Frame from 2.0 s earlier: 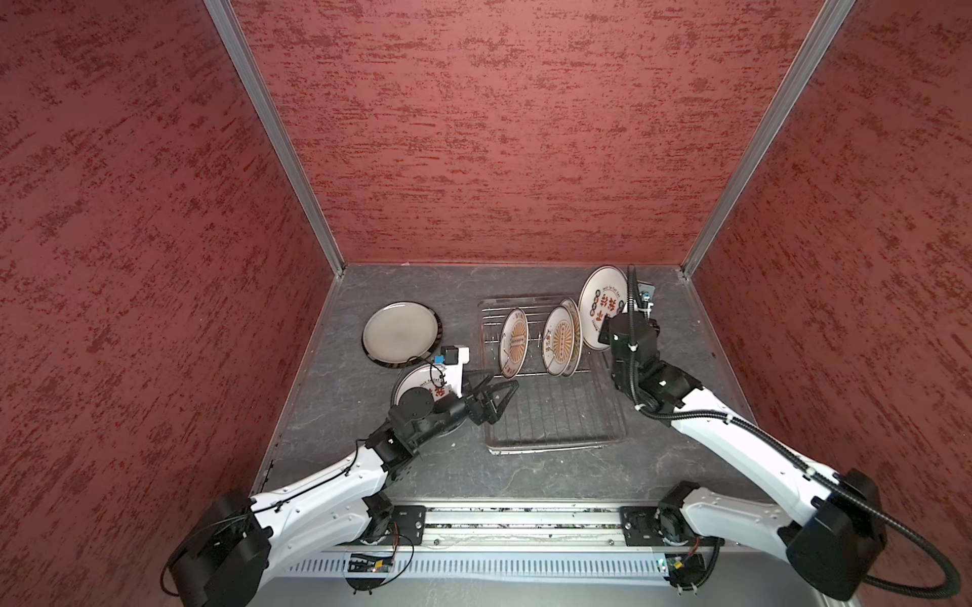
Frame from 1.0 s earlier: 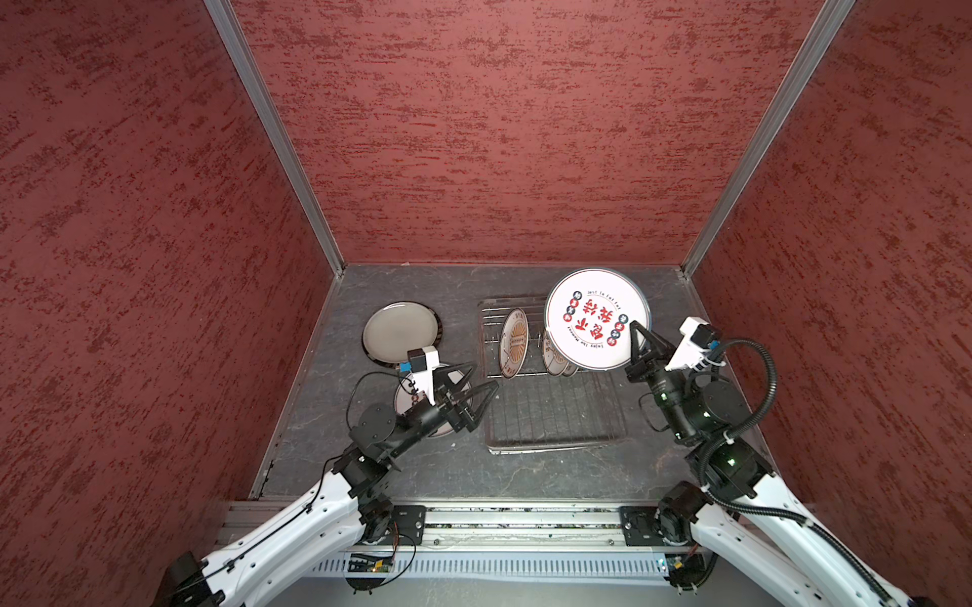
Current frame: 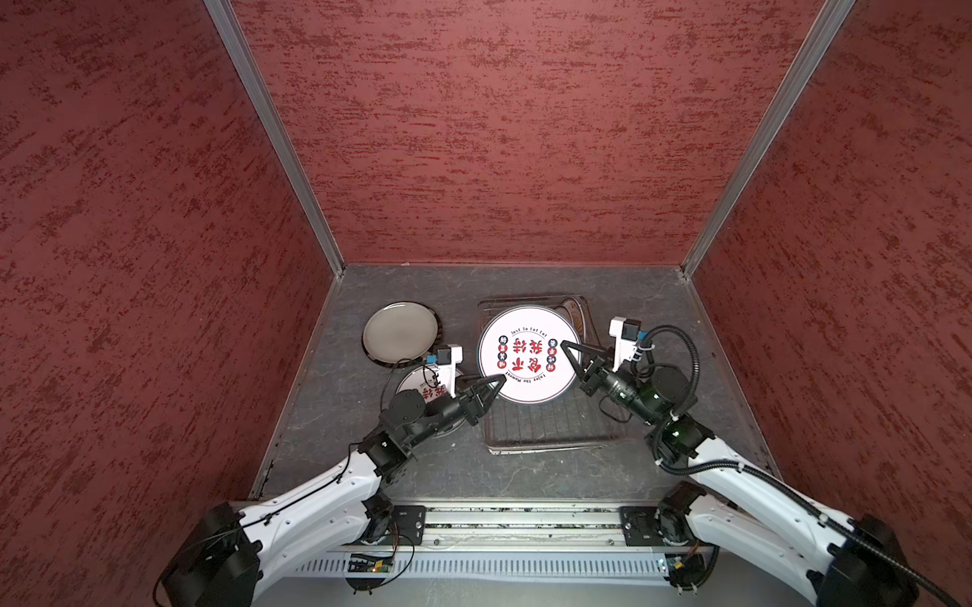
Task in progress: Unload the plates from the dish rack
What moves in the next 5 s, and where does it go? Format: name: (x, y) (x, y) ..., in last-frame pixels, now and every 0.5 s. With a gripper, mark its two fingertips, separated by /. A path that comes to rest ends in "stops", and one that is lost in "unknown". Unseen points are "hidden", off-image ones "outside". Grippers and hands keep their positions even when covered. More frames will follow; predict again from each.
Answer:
white plate with red characters: (528, 354) (528, 354) (529, 353) (525, 351) (509, 343) (480, 337) (443, 338) (430, 354) (426, 371) (429, 385) (427, 392)
robot's left gripper: (499, 374)/(505, 378) (501, 371)/(503, 371) (503, 370)/(504, 370) (500, 368)/(501, 368) (485, 363)/(486, 363) (460, 361)/(461, 361) (429, 366)/(430, 365) (416, 380)/(417, 378) (412, 397)/(413, 395) (415, 409)/(416, 407) (415, 417)/(416, 415)
robot's right gripper: (562, 343)/(563, 342) (560, 344)/(561, 343) (559, 345)/(563, 342) (552, 351)/(570, 338) (557, 351)/(575, 336) (535, 354)/(555, 337) (494, 356)/(519, 335) (476, 362)/(504, 338) (459, 374)/(488, 348) (455, 380)/(484, 353) (452, 386)/(480, 359)

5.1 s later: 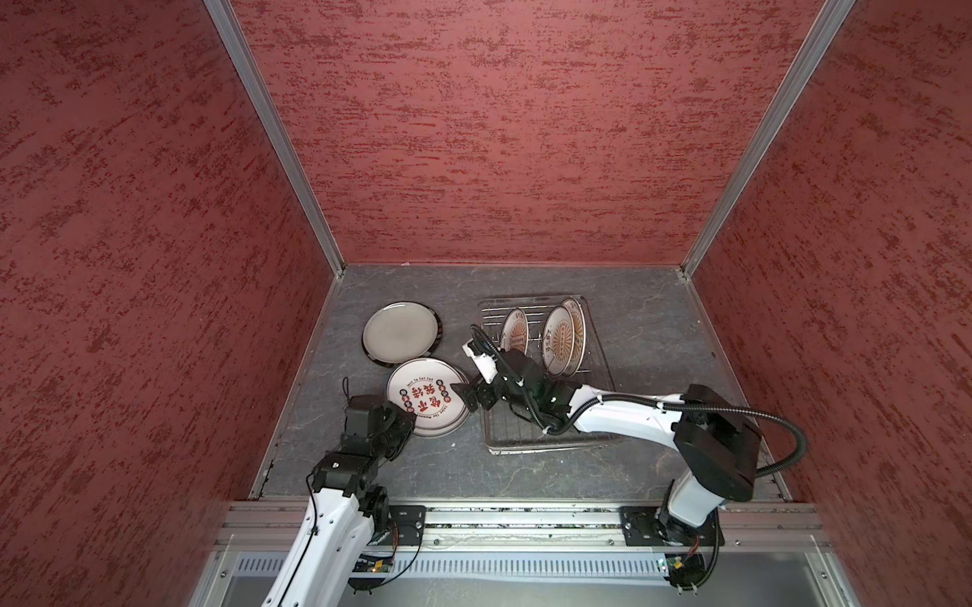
robot's left gripper: (414, 417)/(415, 415) (412, 422)/(414, 418) (407, 429)/(416, 411) (404, 427)/(413, 408) (404, 431)/(417, 405) (403, 433)/(420, 405) (405, 435)/(424, 405) (408, 430)/(427, 401) (411, 430)/(430, 402) (414, 430)/(434, 401) (417, 424)/(430, 405)

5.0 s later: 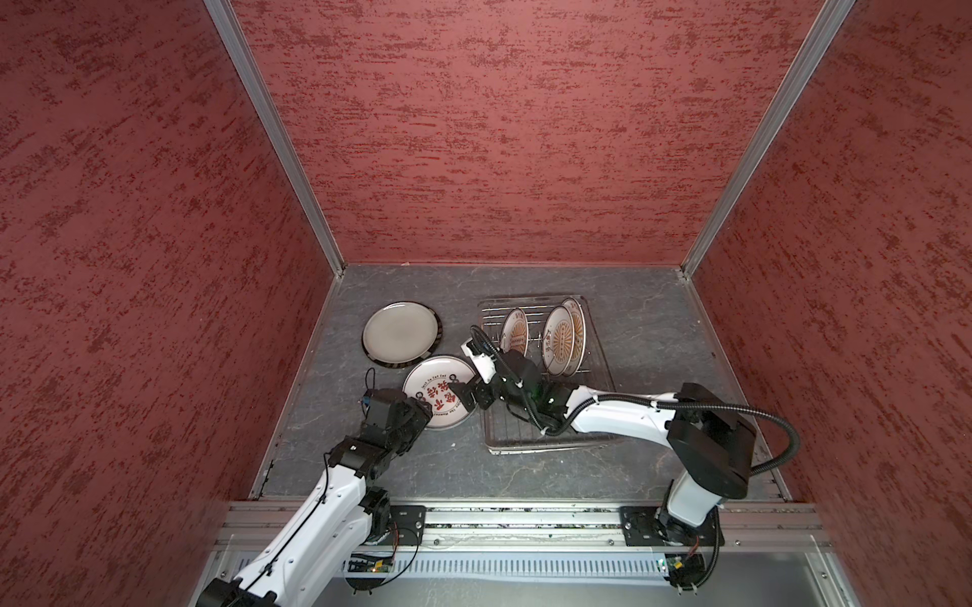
robot's left gripper: (417, 424)/(430, 405) (405, 419)/(426, 389) (411, 390)/(434, 369) (472, 352)/(496, 354) (512, 360)/(536, 374) stops
robot's right gripper: (449, 385)/(477, 359) (454, 386)/(481, 359) (472, 353)/(504, 329) (549, 294)/(587, 290) (582, 300)/(606, 301) (579, 311)/(593, 311) (579, 313)/(584, 313) (581, 317)/(588, 317) (587, 318)/(590, 318) (592, 303)/(595, 302) (628, 295)/(632, 296)

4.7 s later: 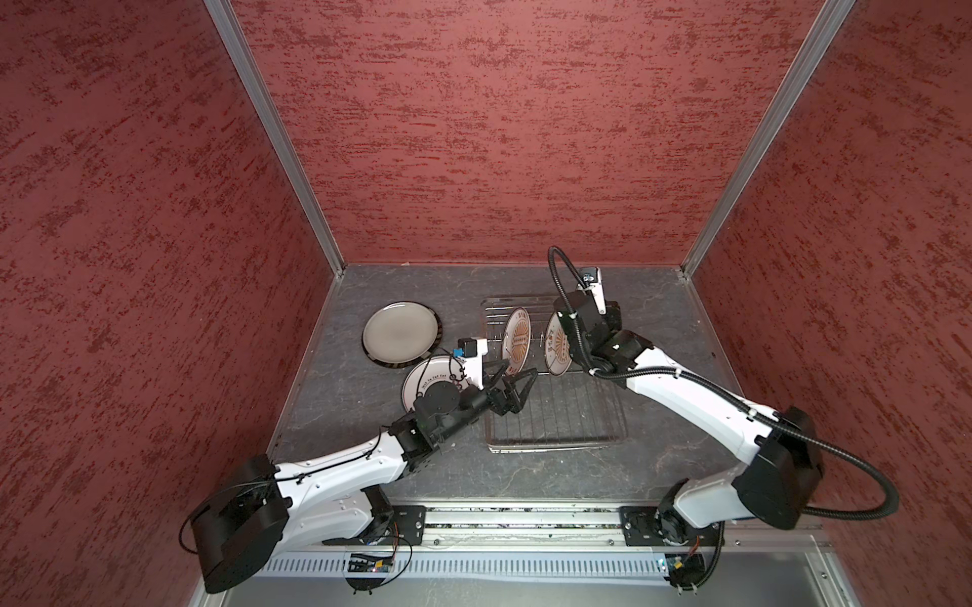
large orange sunburst plate: (585, 329) (570, 335) (554, 341) (539, 348) (516, 358) (511, 357) (498, 356) (468, 354) (441, 364) (430, 381) (433, 392)
robot's left gripper: (510, 361)/(536, 371) (504, 361)/(530, 370) (491, 360)/(514, 370) (482, 363)/(499, 376) (487, 371)/(492, 375) (486, 372)/(487, 373) (478, 372)/(479, 372) (445, 371)/(446, 371) (421, 386)/(422, 385) (409, 406)/(410, 404) (416, 414)/(417, 412)
robot's right gripper: (600, 300)/(602, 300) (641, 304)/(644, 305) (627, 310)/(630, 311) (573, 333)/(575, 332) (549, 340)/(551, 338) (543, 337)/(544, 336) (518, 346)/(537, 331) (516, 343)/(541, 327) (495, 340)/(523, 325) (492, 345)/(522, 329) (478, 359)/(506, 338)

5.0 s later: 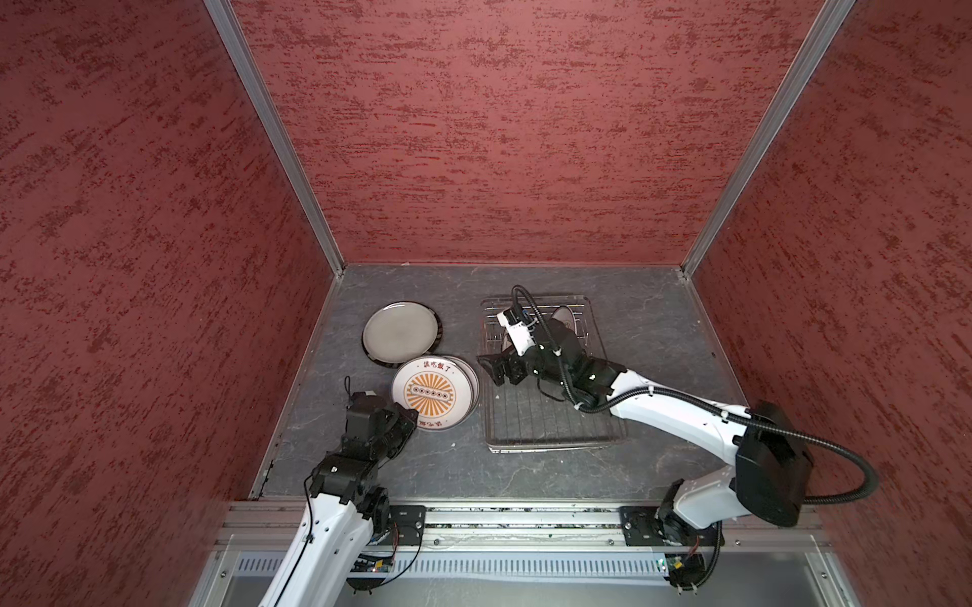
robot's left gripper: (416, 414)/(417, 412) (417, 418)/(419, 416) (419, 421)/(422, 413) (413, 426)/(424, 406) (407, 426)/(417, 408) (409, 427)/(420, 410) (414, 427)/(426, 411) (416, 424)/(430, 407) (407, 418)/(429, 393) (437, 379)/(458, 370) (480, 368)/(500, 371)
robot's right gripper: (478, 359)/(506, 338) (472, 370)/(499, 347) (469, 371)/(497, 347) (466, 372)/(493, 348) (466, 371)/(492, 347) (468, 371)/(495, 347) (469, 368)/(498, 345) (479, 359)/(511, 338) (492, 347)/(526, 331) (515, 324)/(552, 315) (523, 313)/(555, 309)

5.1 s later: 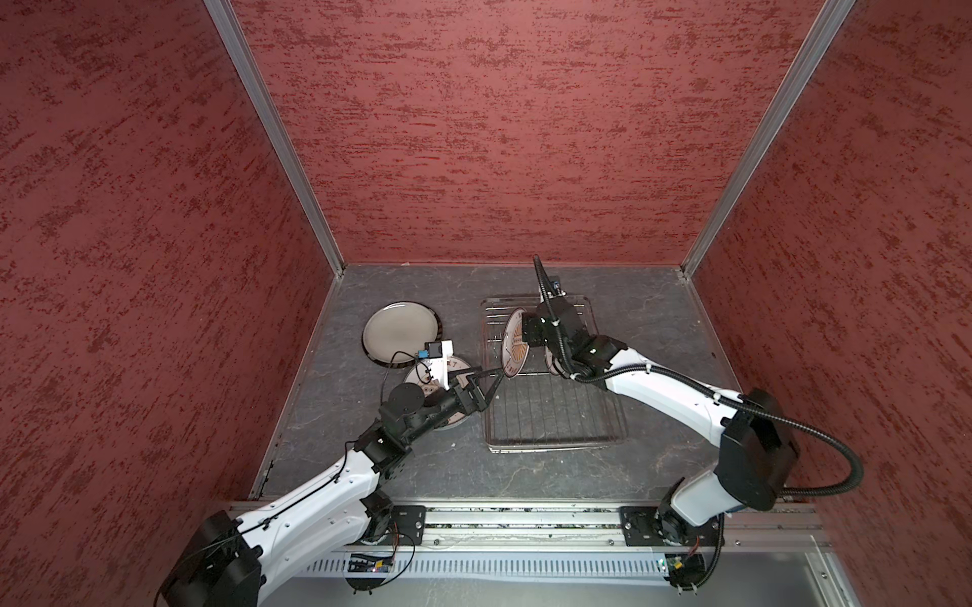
small orange sunburst plate: (516, 341) (516, 341) (515, 342) (515, 343) (519, 337) (534, 328) (543, 335) (544, 356) (540, 363) stops
robot's left gripper: (482, 368)/(502, 371) (477, 367)/(498, 369) (475, 367)/(496, 368) (474, 366)/(495, 367) (475, 368)/(497, 368) (476, 367)/(497, 368) (474, 363)/(495, 371) (480, 367)/(500, 379) (496, 378)/(507, 386) (508, 378)/(511, 380) (511, 375)/(512, 376)
robot's right gripper: (524, 314)/(552, 311) (522, 318)/(539, 316) (524, 318)/(530, 318) (529, 319)/(532, 319) (535, 314)/(537, 314) (555, 306)/(557, 305) (573, 317)/(575, 317) (578, 342)/(580, 342) stops

